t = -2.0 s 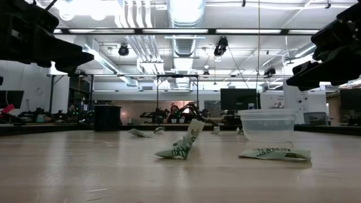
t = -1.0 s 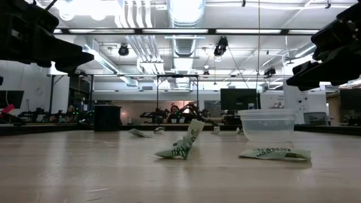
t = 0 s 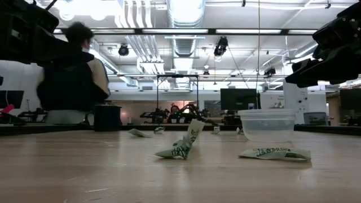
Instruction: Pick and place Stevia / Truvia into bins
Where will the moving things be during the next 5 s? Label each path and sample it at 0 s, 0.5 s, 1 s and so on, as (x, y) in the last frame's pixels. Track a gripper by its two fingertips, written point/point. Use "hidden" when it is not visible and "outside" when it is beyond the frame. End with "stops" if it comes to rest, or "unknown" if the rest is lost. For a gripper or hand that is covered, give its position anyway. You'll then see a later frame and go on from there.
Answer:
robot's right gripper: (298, 77)/(285, 80) (297, 74)/(286, 82) (278, 53)/(272, 59) (277, 37)/(272, 46) (292, 11)/(280, 23) outside outside outside/(258, 9) (274, 64)/(243, 69) (288, 97)/(253, 99) (295, 140)/(254, 136)

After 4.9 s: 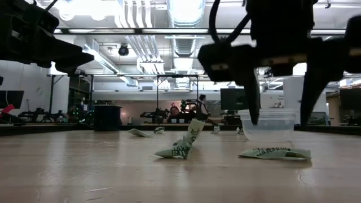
flat green sweetener packet: (275, 154) (270, 156) (272, 154) (279, 155) (222, 149) (240, 138) (246, 104) (276, 58) (294, 36) (301, 29) (278, 53)
robot's right gripper: (295, 125)/(255, 122) (302, 189)/(259, 181) (294, 177)/(263, 172) (288, 176)/(287, 175) (218, 155)/(218, 155) (233, 140)/(233, 140) (239, 105)/(239, 105) (272, 48)/(272, 48) (284, 52)/(284, 52) (299, 28)/(299, 28) (270, 55)/(270, 55)

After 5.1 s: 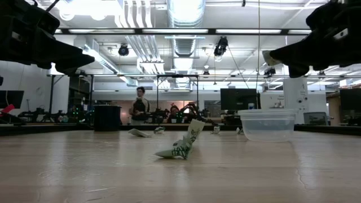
flat green sweetener packet: (272, 58) (266, 61) (266, 62) (265, 133) stops
robot's right gripper: (268, 56)/(268, 56) (261, 59)/(261, 59) (261, 59)/(261, 59) (263, 58)/(260, 61) (266, 54)/(256, 65) (257, 66)/(248, 75) (259, 51)/(239, 56) (243, 81)/(217, 78) (218, 90)/(191, 84) (213, 142)/(180, 131) (204, 154)/(169, 144)

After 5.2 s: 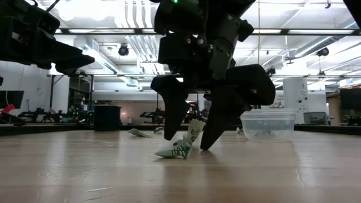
bent green sweetener packet: (192, 133) (191, 133) (191, 135) (198, 136) hidden hidden (269, 57) (286, 53) (286, 59) (276, 68) (274, 77)
robot's right gripper: (202, 152)/(169, 143) (197, 151)/(171, 143) (195, 150)/(184, 147) (194, 146)/(194, 146) (203, 108)/(203, 108) (226, 83)/(226, 83) (258, 60)/(258, 60) (274, 21)/(274, 21) (272, 49)/(272, 49) (259, 60)/(259, 60) (259, 61)/(259, 61)

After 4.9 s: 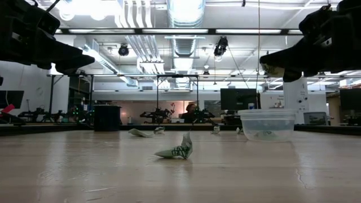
bent green sweetener packet: (273, 69) (279, 129) (278, 134) stops
crumpled green sweetener packet: (177, 148) (177, 148) (177, 148) (177, 148) (177, 148) (177, 148) (177, 148) (178, 148) (173, 150) (184, 148) (196, 144)
robot's right gripper: (259, 61)/(259, 61) (260, 60)/(257, 63) (262, 57)/(256, 65) (252, 68)/(243, 74) (233, 80)/(215, 73) (210, 104)/(190, 92) (185, 122)/(172, 121) (186, 145)/(178, 138) (173, 162)/(170, 156) (180, 167)/(180, 167) (182, 150)/(182, 150)

